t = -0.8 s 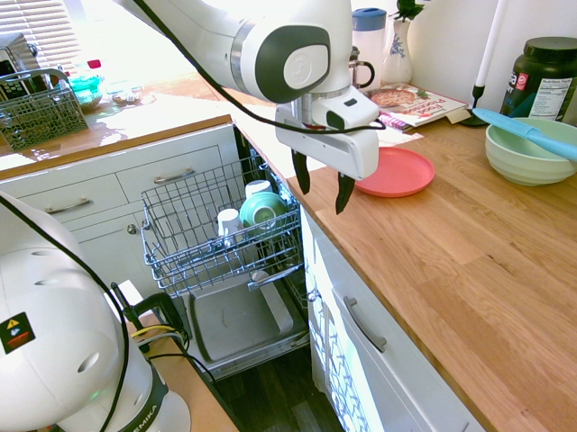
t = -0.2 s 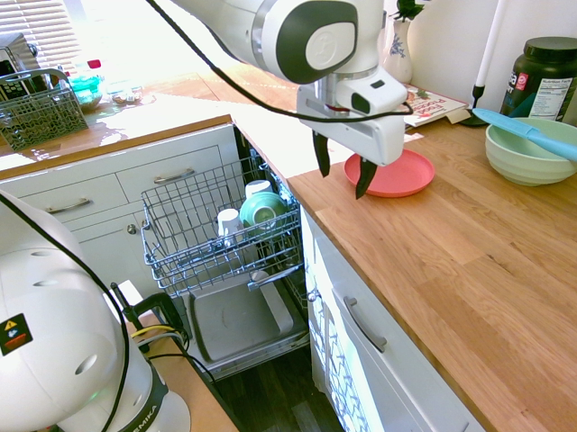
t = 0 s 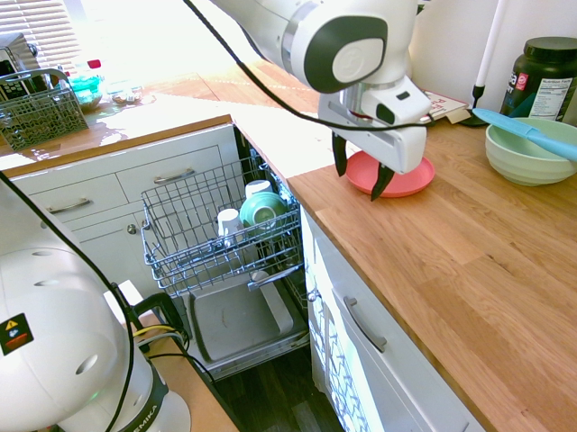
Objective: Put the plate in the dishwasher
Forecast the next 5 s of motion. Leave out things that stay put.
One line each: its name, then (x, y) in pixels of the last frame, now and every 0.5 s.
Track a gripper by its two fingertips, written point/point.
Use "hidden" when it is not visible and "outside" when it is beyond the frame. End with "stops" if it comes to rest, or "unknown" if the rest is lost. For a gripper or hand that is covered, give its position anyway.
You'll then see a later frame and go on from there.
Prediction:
red plastic plate: (389, 172) (389, 172) (389, 172) (389, 172) (388, 170) (374, 166) (353, 153) (337, 129) (276, 122) (199, 135) (212, 172)
robot gripper with black fingers: (341, 176)/(372, 201) (355, 185)/(379, 214) (371, 184)/(394, 216) (372, 180)/(392, 209) (373, 180)/(389, 203) (373, 184)/(381, 198) (368, 169)/(372, 177) (357, 127)/(363, 134) (292, 106)/(297, 110) (202, 112)/(205, 110) (207, 145)/(210, 143)

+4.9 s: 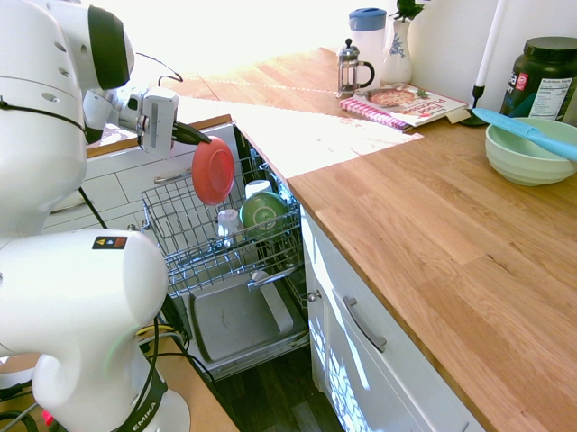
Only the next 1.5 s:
red plastic plate: (213, 170) (210, 183) (207, 196) (204, 208)
robot gripper with black fingers: (207, 143)/(211, 141) (202, 156)/(206, 154) (196, 169)/(201, 166) (191, 181)/(196, 177)

